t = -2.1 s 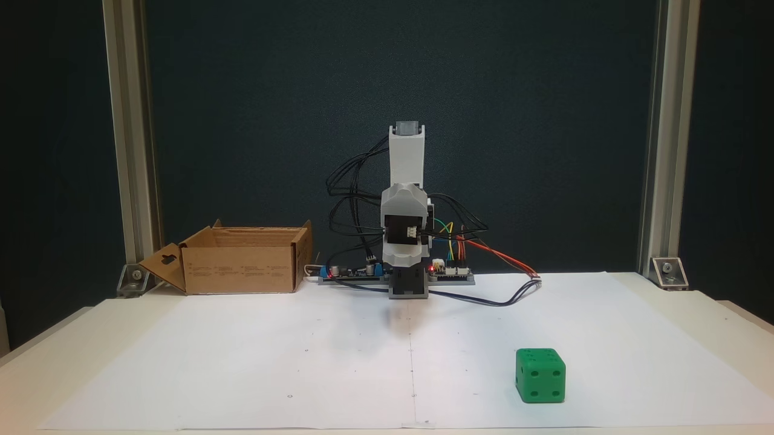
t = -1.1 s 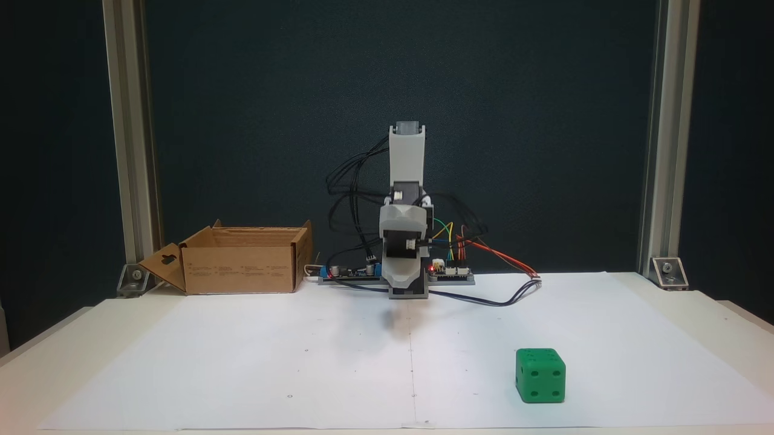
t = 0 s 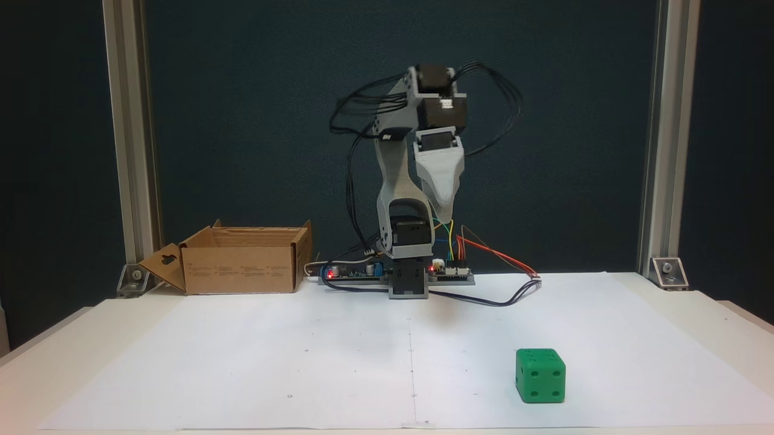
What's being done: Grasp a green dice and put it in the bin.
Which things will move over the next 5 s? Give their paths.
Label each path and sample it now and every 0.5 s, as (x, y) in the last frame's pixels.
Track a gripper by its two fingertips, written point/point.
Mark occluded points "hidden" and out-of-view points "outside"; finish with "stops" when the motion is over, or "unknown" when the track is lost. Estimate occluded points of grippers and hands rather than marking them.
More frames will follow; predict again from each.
gripper: (456, 217)/(454, 224) (507, 254)/(494, 247) (555, 280)/(536, 273) (562, 302)/(549, 292) (556, 343)/(546, 326) (555, 356)/(545, 338) (559, 384)/(548, 360) (558, 406)/(548, 379) (559, 419)/(549, 392) (554, 423)/(545, 395) (547, 421)/(540, 396)

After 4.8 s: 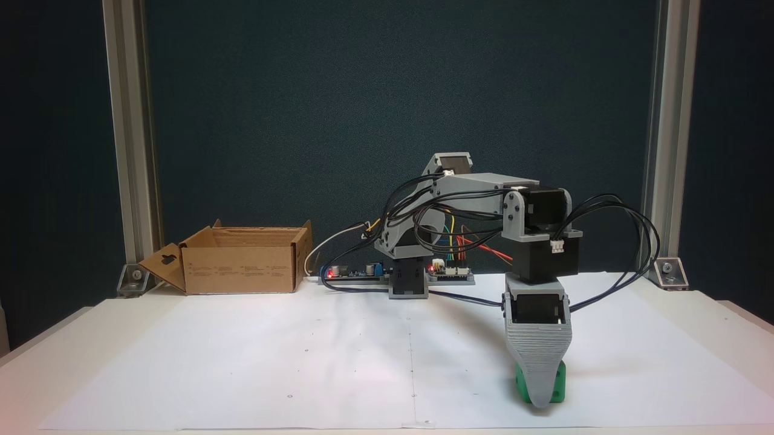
green dice: (541, 376) (537, 372) (539, 304) (541, 236) (314, 161) (226, 167) (239, 204) (252, 240) hidden hidden hidden
gripper: (550, 423)/(542, 396) (541, 413)/(537, 397) (535, 387)/(532, 372) (549, 270)/(544, 267) (275, 175)/(297, 185) (208, 173)/(228, 180) (261, 234)/(279, 231) (240, 248)/(258, 248) (216, 245)/(251, 248) (191, 187)/(227, 202) (230, 136)/(265, 169)

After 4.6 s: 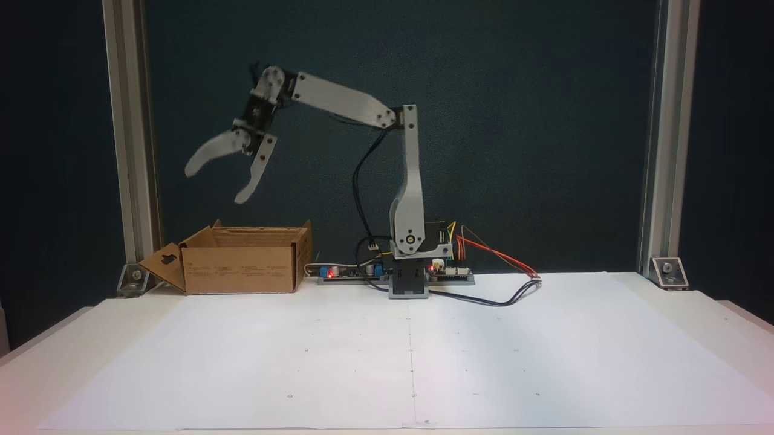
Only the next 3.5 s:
gripper: (186, 173)/(223, 192) (273, 130)/(299, 167) (464, 126)/(450, 170) (453, 187)/(443, 231) (422, 205)/(418, 255) (420, 212)/(417, 262) (418, 176)/(416, 228) (417, 183)/(416, 235)

